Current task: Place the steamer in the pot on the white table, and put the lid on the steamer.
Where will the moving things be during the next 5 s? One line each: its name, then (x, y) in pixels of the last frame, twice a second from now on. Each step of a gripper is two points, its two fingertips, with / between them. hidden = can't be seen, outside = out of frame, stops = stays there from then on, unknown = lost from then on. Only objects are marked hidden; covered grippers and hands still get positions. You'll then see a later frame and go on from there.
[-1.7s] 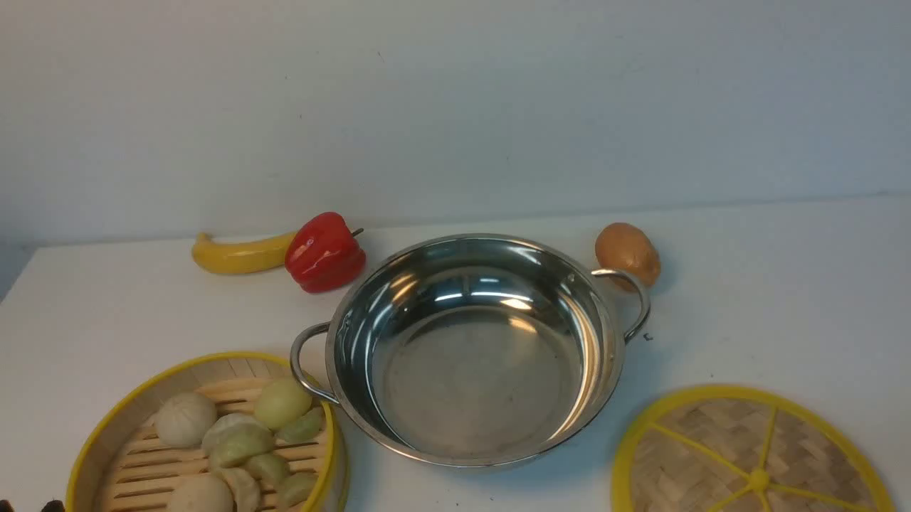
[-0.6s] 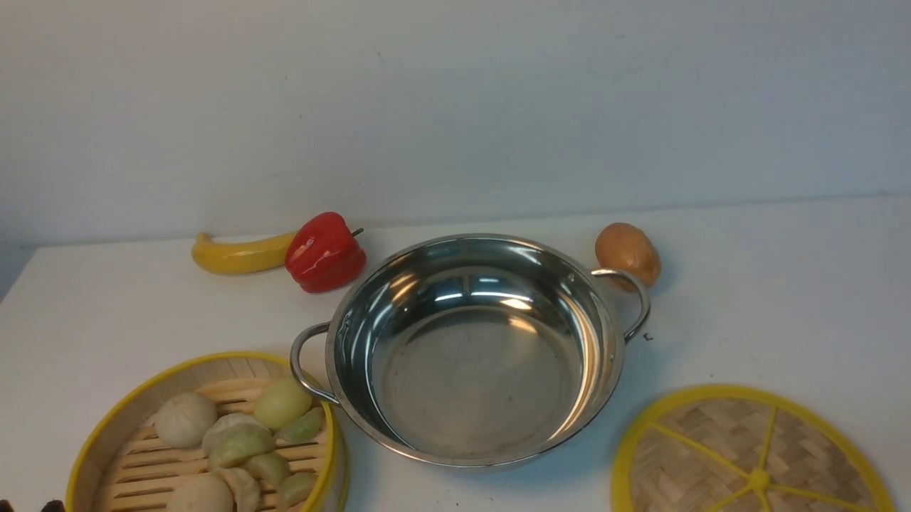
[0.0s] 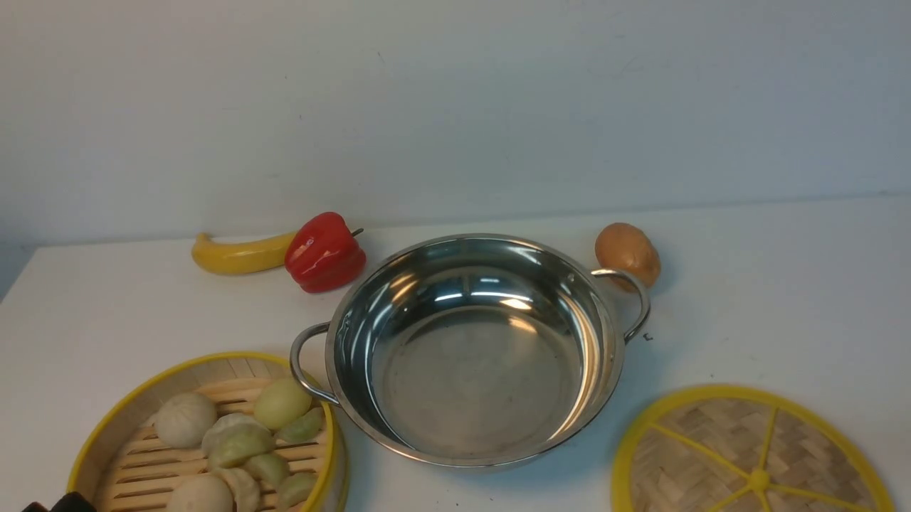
bamboo steamer with dumplings: (206, 466) (206, 466) (206, 466) (206, 466) (206, 466) (206, 466) (206, 466) (205, 467) (193, 469) (168, 467) (142, 466)
robot's left gripper: (30, 501)/(62, 490) outside outside outside/(9, 305) outside/(13, 356) (47, 433)/(78, 416) (62, 459)/(91, 443) (79, 482)/(107, 466) (72, 488)/(83, 483) (36, 484)/(48, 479) outside/(13, 451)

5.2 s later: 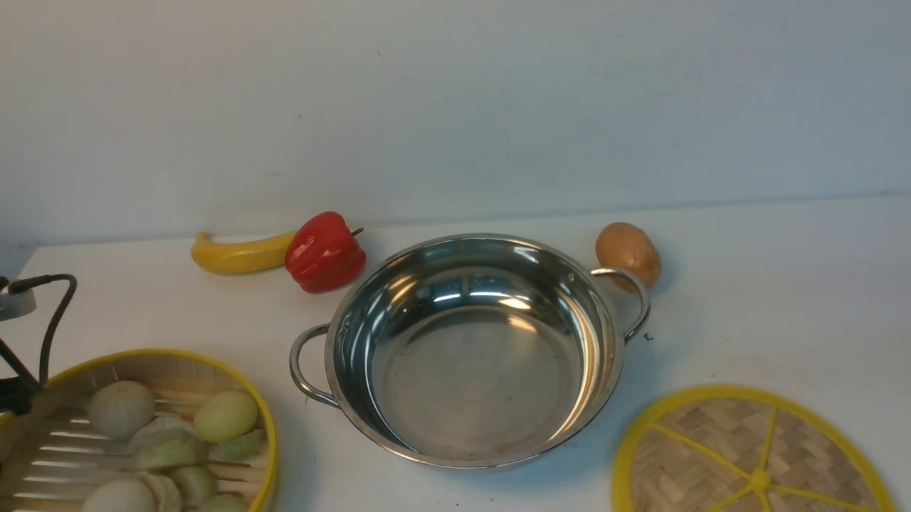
bamboo steamer with dumplings: (132, 465) (109, 420) (125, 342) (223, 279) (407, 227) (450, 245) (463, 286) (473, 318) (471, 328) (474, 340) (474, 346)
robot's left gripper: outside/(9, 449) outside outside (88, 250)/(100, 245) (323, 162)/(333, 159) (365, 190)/(375, 188) (368, 217)/(377, 214) (368, 248)/(378, 245) (374, 259)/(384, 257) (384, 278)/(394, 276) (385, 285)/(395, 284)

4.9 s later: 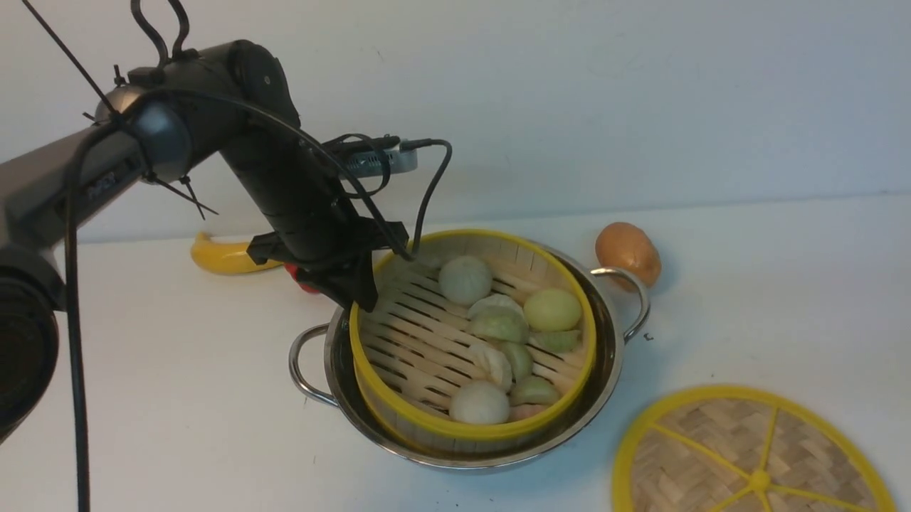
robot's left gripper: (382, 281)/(392, 279) (391, 298)/(400, 296) (383, 302)/(394, 301) (372, 301)/(406, 296) (368, 174)/(406, 168) outside outside (68, 321)/(68, 322) (107, 358)/(109, 358) stops
robot's right gripper: outside outside outside outside outside (828, 438)/(859, 432) (779, 451)/(808, 445) (765, 464)/(793, 458) (749, 471)/(776, 466) stops

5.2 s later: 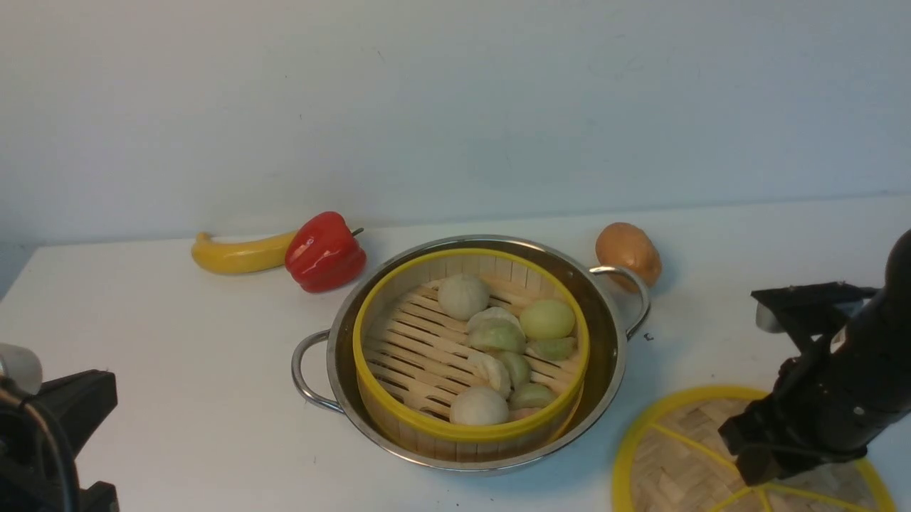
yellow-rimmed woven lid: (756, 486) (756, 486) (754, 488) (768, 454) (786, 407) (746, 294) (521, 273) (494, 311) (484, 339) (476, 330) (493, 331)
robot's right gripper: (749, 475)/(776, 470) (748, 473)/(775, 467) (744, 479)/(771, 474) (755, 490)/(771, 487) (779, 375)/(796, 370) (751, 252)/(768, 248) (522, 231)/(537, 225) (491, 270)/(504, 264) (483, 305)/(495, 298) (455, 291)/(467, 283) (458, 289)/(470, 282)

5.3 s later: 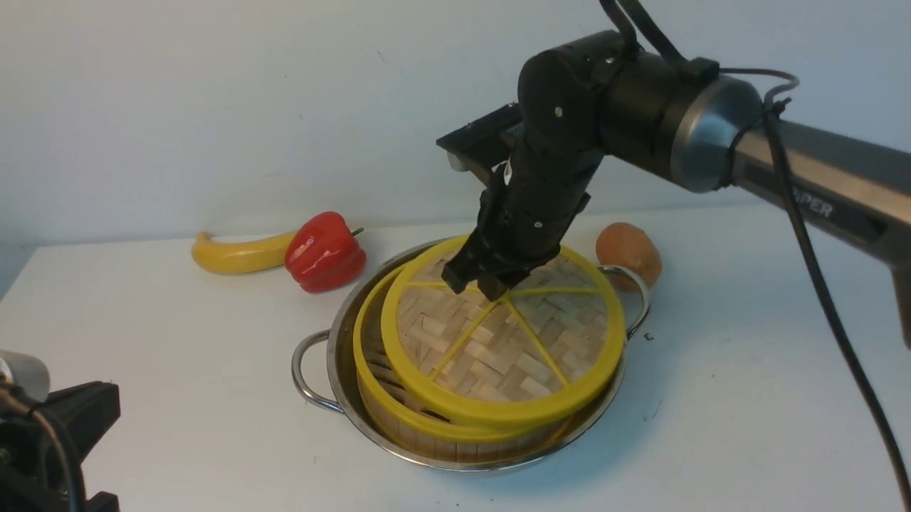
yellow-rimmed woven lid: (503, 331) (495, 334) (488, 337) (485, 337) (484, 332) (482, 326) (481, 327) (482, 339) (480, 340) stops
robot's right gripper: (488, 295)/(500, 287) (477, 304)/(489, 297) (477, 305)/(489, 297) (476, 302)/(488, 295) (475, 290)/(487, 282) (475, 281)/(487, 273) (471, 283)/(483, 276) (471, 298)/(483, 290) (470, 301)/(481, 293) (466, 300)/(478, 292) (463, 304)/(474, 296)

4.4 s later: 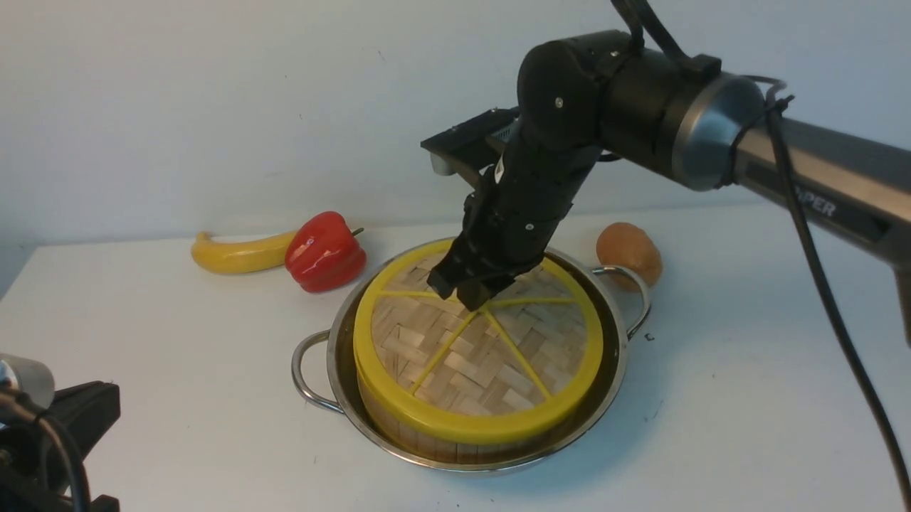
robot's left gripper: (112, 370)/(115, 371) (112, 370)/(115, 371) (112, 370)/(115, 371) (112, 370)/(115, 371) (113, 373)/(116, 374) (114, 376)/(117, 376) (114, 376)/(117, 376) (114, 376)/(117, 376) (90, 326)/(93, 327) (126, 365)/(129, 365) (39, 356)/(42, 355)
robot's right gripper: (468, 302)/(479, 294) (464, 304)/(475, 296) (462, 304)/(473, 296) (457, 293)/(468, 285) (468, 293)/(479, 285) (460, 301)/(471, 293) (451, 298)/(468, 286) (443, 278)/(476, 256) outside outside outside

